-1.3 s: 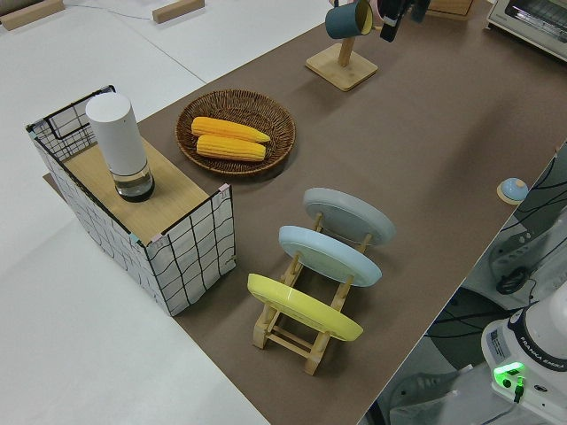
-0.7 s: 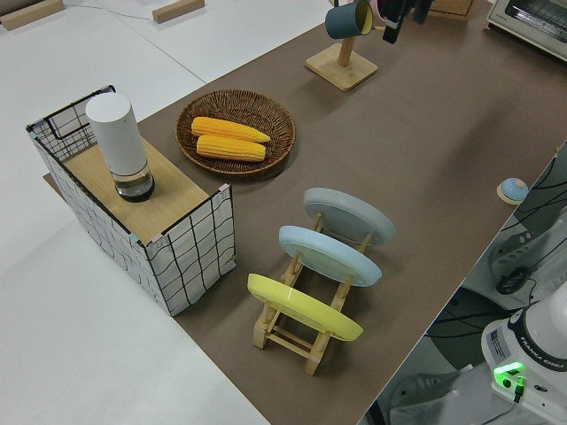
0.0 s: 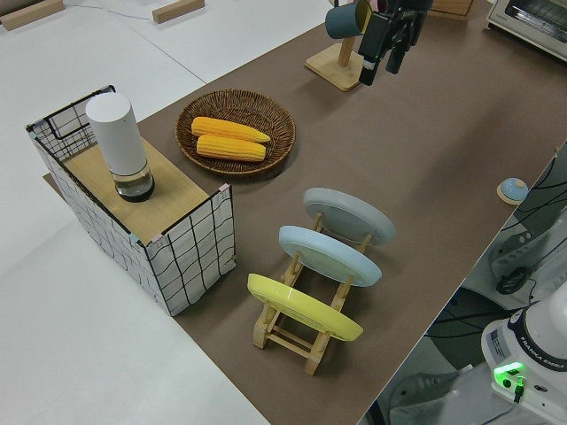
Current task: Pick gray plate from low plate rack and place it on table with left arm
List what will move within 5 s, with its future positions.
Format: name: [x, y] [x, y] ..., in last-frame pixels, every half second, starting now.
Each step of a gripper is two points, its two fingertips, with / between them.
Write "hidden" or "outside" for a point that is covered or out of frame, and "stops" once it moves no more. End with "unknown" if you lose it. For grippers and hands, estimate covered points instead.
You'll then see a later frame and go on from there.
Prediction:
gray plate: [349, 217] [349, 217] [350, 214] [352, 211] [358, 202] [376, 177] [395, 151] [409, 139] [413, 152] [415, 163] [413, 167]
black robot gripper: [365, 83]/[392, 72] [335, 131]/[363, 122] [339, 158]/[359, 151] [345, 184]/[357, 177] [353, 197]/[360, 191] [369, 176]/[376, 170] [385, 154]/[392, 149] [397, 145]/[405, 141] [404, 161]/[410, 156] [403, 165]/[409, 158] [386, 145]/[394, 134]

